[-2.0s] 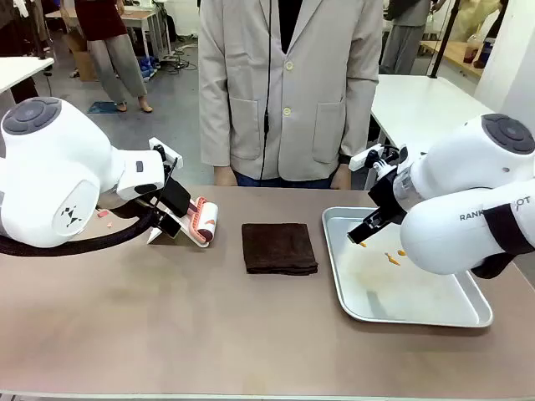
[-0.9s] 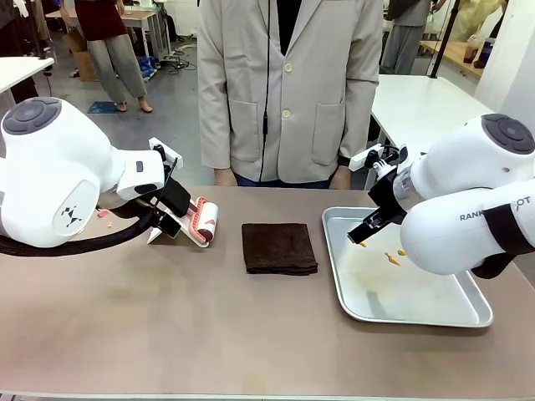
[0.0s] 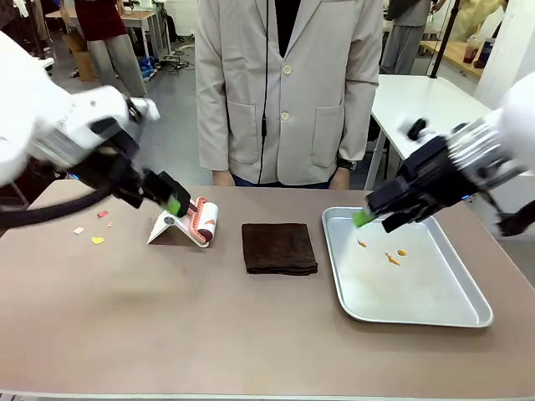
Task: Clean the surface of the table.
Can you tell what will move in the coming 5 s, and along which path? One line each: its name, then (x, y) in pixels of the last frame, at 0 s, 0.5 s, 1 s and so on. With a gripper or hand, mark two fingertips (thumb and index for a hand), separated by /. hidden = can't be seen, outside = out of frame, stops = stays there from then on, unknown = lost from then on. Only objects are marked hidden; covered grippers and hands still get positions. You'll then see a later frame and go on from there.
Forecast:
robot's left gripper: (175, 207)/(143, 201) (17, 108)/(19, 134) outside outside outside outside (136, 145)/(113, 161) (163, 176)/(131, 183) (165, 176)/(133, 184) (164, 181)/(132, 191) (180, 181)/(150, 193)
robot's right gripper: (385, 226)/(359, 217) (472, 177)/(480, 139) (529, 213)/outside outside outside (497, 182)/(489, 153) (364, 201)/(330, 200) (331, 211)/(298, 216) (339, 210)/(304, 214) (326, 219)/(291, 217) (317, 237)/(282, 236)

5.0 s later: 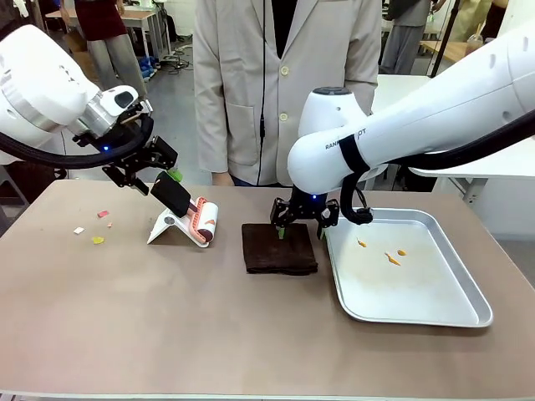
pink lint roller with black handle: (188, 210) (188, 210) (188, 210) (188, 209) (189, 208) (189, 208) (163, 198) (121, 182) (79, 166) (43, 180) (10, 201)
dark brown cloth: (279, 248) (279, 248) (279, 248) (279, 247) (278, 246) (278, 245) (295, 238) (324, 227) (353, 216) (404, 215) (460, 216)
robot's left gripper: (180, 181)/(150, 193) (183, 181)/(153, 193) (181, 182)/(151, 193) (172, 192)/(168, 193) (176, 189)/(169, 192) (177, 188)/(169, 191) (177, 177)/(170, 180) (152, 153)/(149, 158) (60, 141)/(60, 150) outside outside
robot's right gripper: (317, 237)/(282, 236) (318, 245)/(282, 244) (316, 248)/(287, 246) (308, 248)/(286, 246) (296, 247)/(291, 246) (296, 246)/(292, 245) (289, 220)/(285, 219) (289, 180)/(287, 177) (355, 199)/(355, 197) (421, 192)/(422, 189) (472, 201)/(474, 198)

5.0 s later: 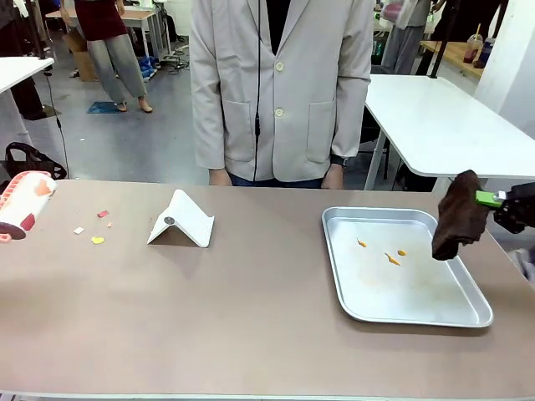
dark brown cloth: (460, 216) (461, 219) (462, 222) (462, 223) (462, 223) (462, 223) (454, 233) (437, 239) (430, 246) (424, 251) (416, 253)
hand on the left: (230, 192)/(223, 202) (228, 193)/(222, 203) (227, 193)/(220, 203) (227, 193)/(221, 203) (228, 194)/(222, 204) (229, 194)/(222, 204) (229, 195)/(222, 205) (226, 195)/(220, 205) (222, 195)/(215, 205) (215, 198)/(208, 208) (210, 200)/(203, 210)
hand on the right: (324, 190)/(329, 200) (323, 191)/(329, 201) (322, 191)/(328, 201) (330, 184)/(342, 196) (343, 172)/(365, 188) (350, 165)/(379, 183) (349, 164)/(378, 182) (346, 165)/(376, 184) (342, 167)/(372, 186) (337, 168)/(367, 187) (333, 167)/(361, 184)
robot's right gripper: (472, 201)/(474, 198) (476, 210)/(478, 207) (476, 210)/(478, 207) (476, 210)/(478, 207) (476, 210)/(478, 207) (476, 210)/(478, 207) (463, 220)/(464, 217) (439, 228)/(437, 227) (436, 238)/(433, 238) (423, 251)/(420, 250) (416, 251)/(412, 250)

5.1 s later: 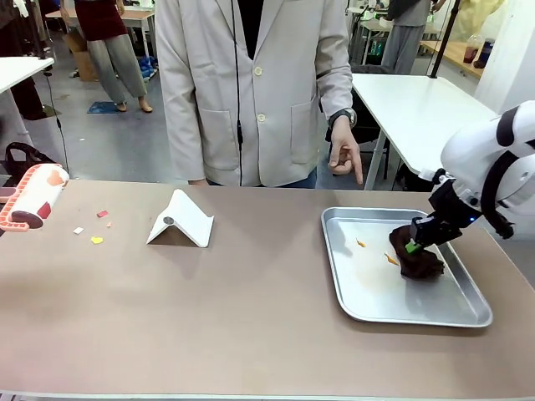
dark brown cloth: (415, 253) (393, 253) (371, 252) (364, 252) (384, 253) (410, 253) (413, 249) (402, 235) (424, 218) (445, 211) (446, 220)
hand on the left: (209, 200)/(202, 211) outside outside (219, 200)/(212, 210) (235, 193)/(228, 204) (259, 184)/(251, 196) (266, 186)/(259, 196) (261, 186)/(254, 197) stops
hand on the right: (332, 166)/(360, 184) (330, 177)/(350, 191) (328, 187)/(340, 198) (328, 190)/(337, 199) (334, 190)/(342, 200) (340, 192)/(346, 202) (336, 193)/(342, 202) stops
robot's right gripper: (411, 251)/(408, 251) (379, 250)/(375, 250) (355, 253)/(352, 253) (356, 252)/(353, 253) (383, 251)/(380, 250) (413, 251)/(410, 250) (420, 249)/(417, 248) (397, 221)/(396, 219) (427, 203)/(428, 200) (460, 191)/(461, 187) (452, 208)/(453, 204)

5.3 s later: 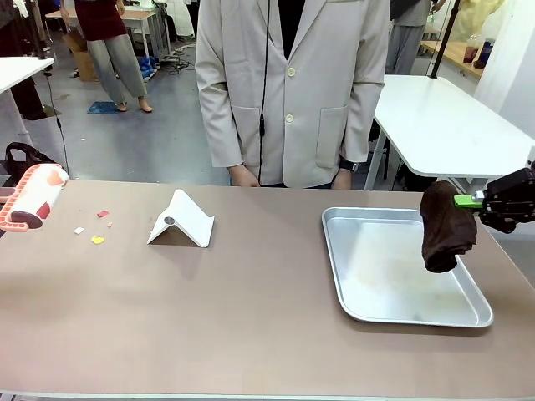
pink lint roller with black handle: (18, 195) (18, 195) (18, 195) (20, 199) (24, 195) (28, 208) (31, 223) (40, 222) (58, 215) (72, 205) (85, 196)
hand on the left: (259, 186)/(252, 197) (259, 186)/(252, 197) (259, 186)/(252, 197) (259, 186)/(252, 197) (259, 186)/(252, 197) (259, 187)/(252, 198) (258, 187)/(251, 198) (256, 188)/(250, 199) (250, 189)/(244, 200) (243, 192)/(237, 202) (237, 194)/(230, 204)
robot's left gripper: outside outside outside outside outside outside outside (6, 215)/(2, 222) (33, 208)/(29, 215) (57, 199)/(53, 206) (72, 191)/(68, 198)

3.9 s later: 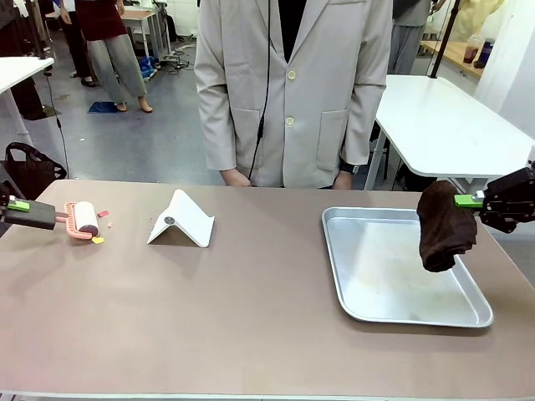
pink lint roller with black handle: (55, 217) (69, 207) (83, 198) (83, 186) (31, 214) (6, 243) (4, 246) (29, 223) (39, 227) (51, 228) (53, 230)
red paper scrap: (103, 214) hidden hidden hidden hidden hidden hidden hidden hidden (87, 216) hidden
tiny pink paper scrap: (110, 225) hidden hidden hidden hidden hidden hidden hidden hidden (93, 231) hidden
hand on the left: (252, 189)/(246, 200) (245, 191)/(239, 202) (238, 194)/(231, 204) (233, 195)/(226, 205) stops
robot's left gripper: (28, 210)/(24, 217) (53, 200)/(49, 207) (69, 193)/(65, 200) (61, 170)/(58, 177) outside outside outside outside (5, 213)/(1, 220) (21, 218)/(16, 225) (50, 212)/(46, 219)

